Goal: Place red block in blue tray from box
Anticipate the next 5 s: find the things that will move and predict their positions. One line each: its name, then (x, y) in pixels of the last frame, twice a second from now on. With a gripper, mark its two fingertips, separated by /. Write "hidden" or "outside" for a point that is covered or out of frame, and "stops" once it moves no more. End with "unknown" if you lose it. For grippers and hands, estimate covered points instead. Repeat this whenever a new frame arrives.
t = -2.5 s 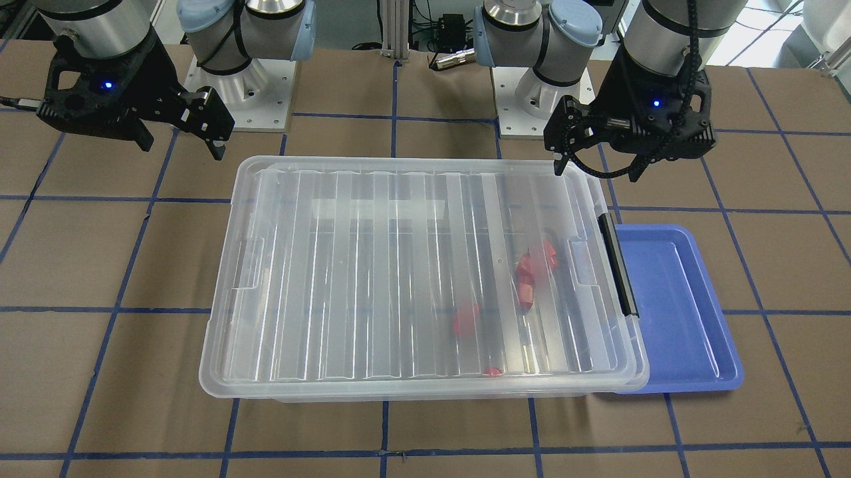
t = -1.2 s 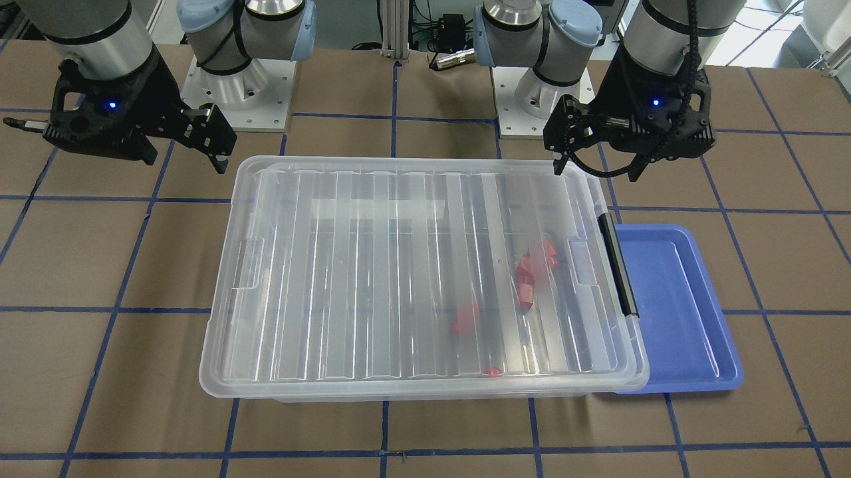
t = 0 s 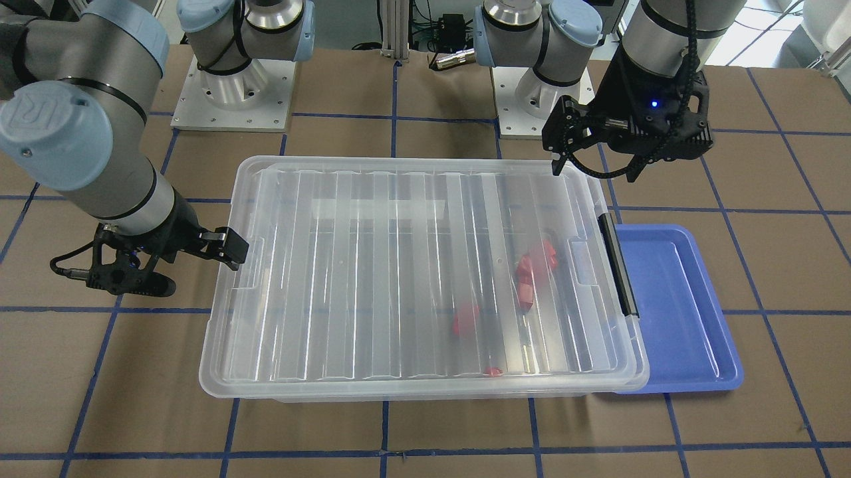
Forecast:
clear plastic box lid: (418, 272) (411, 272) (404, 272) (390, 272) (369, 271) (349, 271) (328, 270) (307, 269) (286, 268) stops
robot's left gripper: (626, 177)/(558, 171) (624, 177)/(557, 171) (624, 177)/(557, 171) (624, 177)/(557, 172) (624, 177)/(557, 171) (624, 177)/(557, 171) (627, 175)/(559, 170) (627, 175)/(559, 169) (627, 175)/(560, 170) (632, 176)/(563, 171) (630, 194)/(564, 189)
robot's right gripper: (234, 263)/(176, 255) (236, 269)/(179, 262) (226, 274)/(168, 267) (205, 281)/(146, 274) (174, 284)/(113, 279) (148, 282)/(84, 280) (124, 281)/(58, 281) (95, 277)/(28, 280) (83, 274)/(16, 279) stops

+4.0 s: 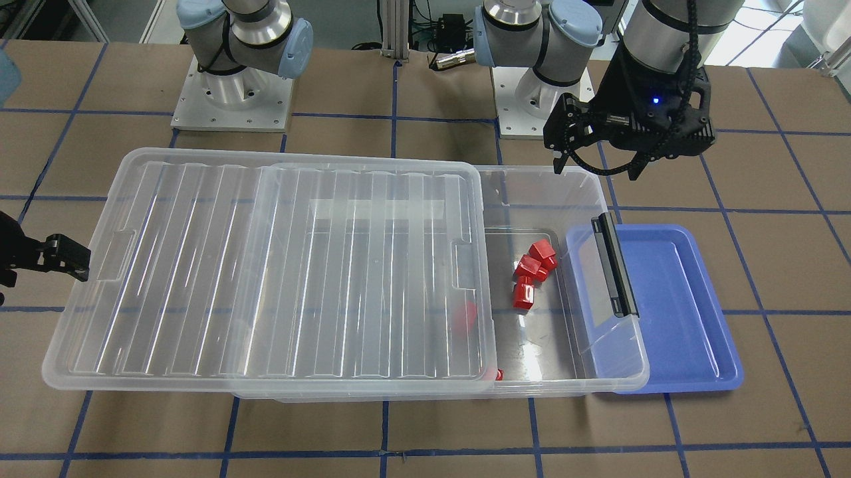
robot's left gripper: (627, 175)/(560, 170) (632, 176)/(563, 170) (631, 194)/(564, 188) (598, 241)/(540, 236) (575, 263)/(523, 259) (569, 280)/(518, 276) (559, 281)/(511, 277) (554, 292)/(508, 288) (548, 301)/(505, 297) (534, 297)/(513, 295) (538, 301)/(520, 299)
robot's right gripper: (83, 274)/(16, 279) (81, 274)/(14, 278) (79, 272)/(12, 275) (77, 264)/(8, 266) (71, 229)/outside (80, 214)/(8, 211) (87, 212)/(16, 209) (94, 209)/(25, 206) stops

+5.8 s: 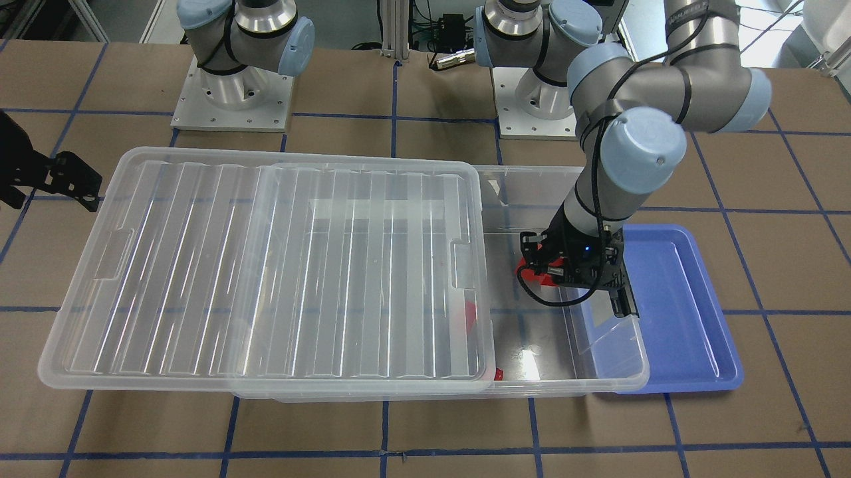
clear plastic box lid: (283, 268) (283, 268) (283, 268) (283, 268) (283, 268) (284, 268) (290, 268) (323, 270) (367, 272) (392, 272) (413, 272)
red block: (539, 270) (594, 279) (650, 289) (672, 296) (665, 300) (658, 304) stops
robot's left gripper: (558, 273)/(539, 271) (635, 255)/(614, 255) (684, 272)/(665, 270) (669, 296)/(652, 295) (678, 302)/(651, 299) (703, 261)/(655, 255) (654, 206)/(590, 199) (627, 180)/(559, 173) (640, 178)/(574, 172) (633, 167)/(570, 163) (633, 172)/(570, 167)
robot's right gripper: (93, 205)/(23, 202) (93, 207)/(23, 204) (62, 221)/outside (56, 248)/outside (63, 264)/outside (78, 262)/(14, 257) (88, 263)/(25, 258) (124, 269)/(61, 264) (162, 273)/(101, 265) (196, 273)/(135, 265) (210, 272)/(150, 264)

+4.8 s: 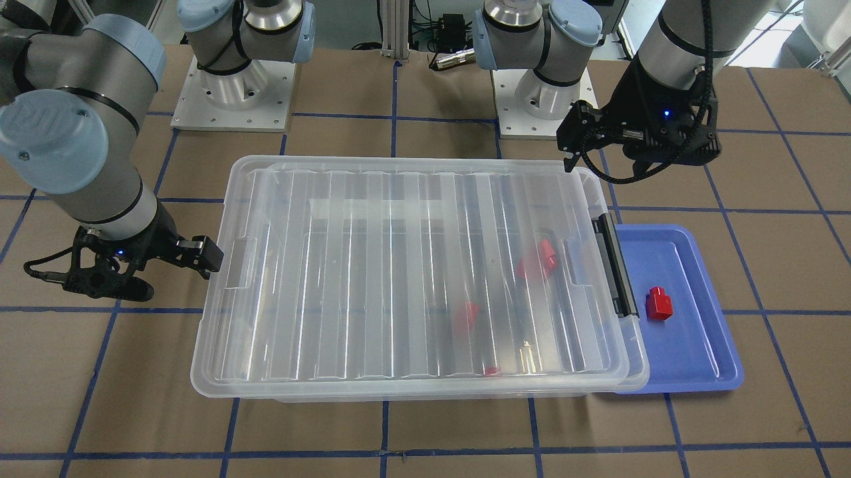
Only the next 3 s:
robot's right gripper: (206, 272)/(146, 264) (218, 272)/(159, 264) (208, 273)/(146, 264) (197, 222)/(130, 213) (223, 165)/(155, 158) (230, 146)/(163, 142) (228, 147)/(161, 143)

